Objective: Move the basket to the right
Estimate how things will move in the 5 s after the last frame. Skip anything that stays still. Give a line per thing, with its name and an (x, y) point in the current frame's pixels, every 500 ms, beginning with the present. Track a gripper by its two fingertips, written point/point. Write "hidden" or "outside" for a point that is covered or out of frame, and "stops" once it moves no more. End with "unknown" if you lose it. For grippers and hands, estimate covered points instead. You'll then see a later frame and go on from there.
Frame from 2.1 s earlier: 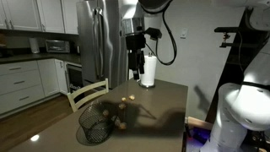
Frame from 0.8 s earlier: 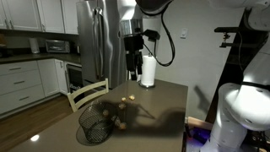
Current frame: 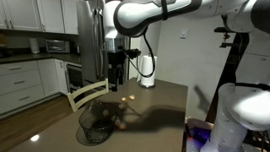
black wire mesh basket: (98, 122) (98, 122) (98, 122) (98, 122) (97, 123) (93, 123) (89, 117) (89, 101) (93, 91) (98, 84) (107, 81)
gripper: (121, 84)/(115, 91) (112, 87)/(107, 93) (106, 95)/(102, 100) (105, 107)/(100, 111) (103, 112)/(101, 114) (102, 112)/(101, 112) (98, 104)/(98, 104) (99, 90)/(99, 90) (103, 82)/(103, 82) (108, 77)/(108, 77) (118, 75)/(117, 75)

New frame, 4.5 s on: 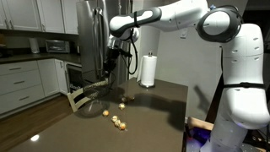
black wire mesh basket: (98, 84) (107, 81) (114, 79) (120, 80) (127, 82) (133, 84) (137, 88) (139, 94) (139, 100) (138, 102) (139, 102)
gripper: (108, 77)/(107, 77) (117, 75)/(117, 75) (125, 76)/(125, 76) (131, 78)/(130, 78) (138, 80)/(137, 80) (146, 82)/(145, 82) (150, 83)/(149, 83) (152, 90)/(151, 90) (152, 96)/(151, 96) (154, 96)/(148, 96) (155, 91)/(145, 89)

